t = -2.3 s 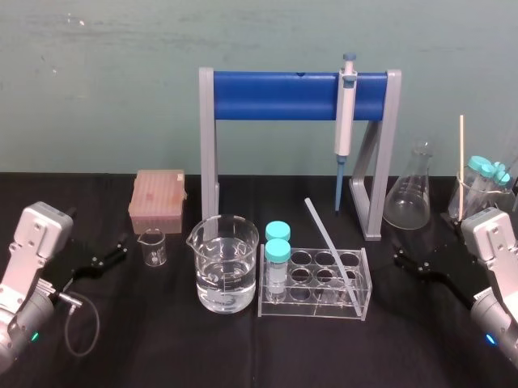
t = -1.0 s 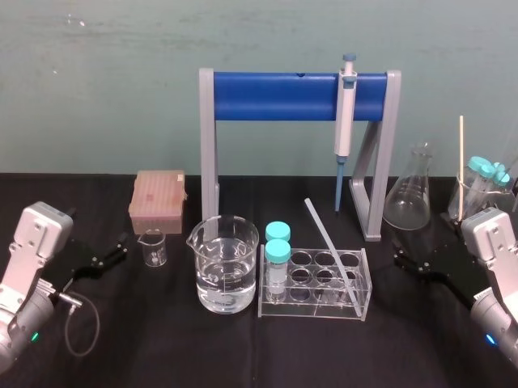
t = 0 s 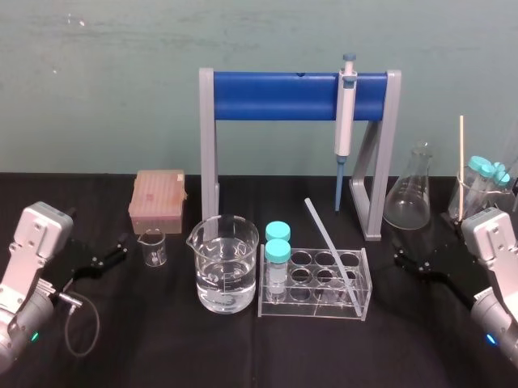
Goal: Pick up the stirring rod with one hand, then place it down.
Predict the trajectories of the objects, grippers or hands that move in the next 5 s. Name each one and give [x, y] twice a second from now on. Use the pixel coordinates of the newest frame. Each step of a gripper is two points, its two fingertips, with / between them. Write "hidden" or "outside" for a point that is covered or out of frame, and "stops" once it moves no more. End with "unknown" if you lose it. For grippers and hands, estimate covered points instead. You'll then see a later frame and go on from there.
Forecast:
translucent white stirring rod: [333, 257] [333, 257] [333, 257] [333, 257] [333, 257] [334, 257] [335, 256] [343, 238] [356, 207] [369, 176] [376, 167]
robot's right gripper: [393, 242]/[438, 219] [363, 201]/[407, 172] [304, 216]/[338, 182] [295, 237]/[327, 207] [296, 237]/[328, 208] [299, 233]/[324, 211] [309, 226]/[317, 219] [313, 225]/[316, 222] [322, 181]/[325, 178] [359, 122]/[363, 119] [370, 132]/[375, 130]

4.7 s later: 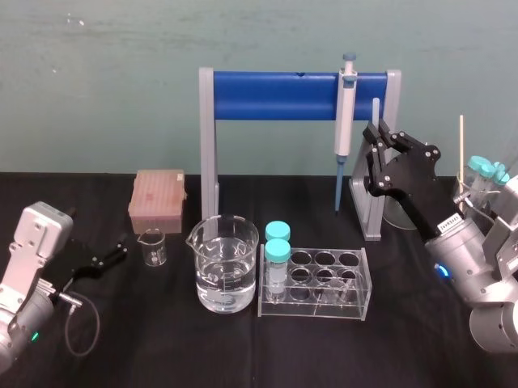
translucent white stirring rod: [375, 164] [376, 169] [376, 168] [376, 168] [376, 168] [376, 168] [376, 168] [376, 168] [376, 168] [376, 168] [370, 176]
robot's right gripper: [368, 128]/[372, 126] [370, 133]/[374, 130] [369, 132]/[374, 130] [369, 132]/[373, 130] [369, 132]/[373, 130] [369, 132]/[373, 130] [369, 132]/[373, 130] [369, 132]/[373, 130] [369, 132]/[373, 130] [369, 132]/[373, 130] [364, 140]/[368, 138]

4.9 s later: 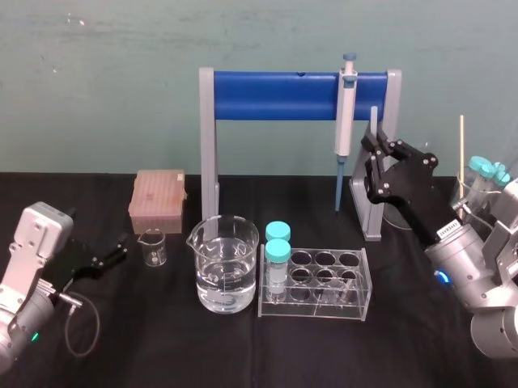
translucent white stirring rod: [372, 171] [359, 194] [346, 215] [339, 232] [336, 243] [336, 251] stops
robot's right gripper: [365, 136]/[370, 134] [351, 161]/[355, 158] [336, 180]/[339, 178] [326, 199]/[329, 196] [319, 212]/[322, 210] [319, 213]/[322, 211] [310, 216]/[325, 203] [303, 222]/[333, 198] [352, 158]/[396, 137] [379, 220]/[421, 205] [377, 229]/[419, 215]

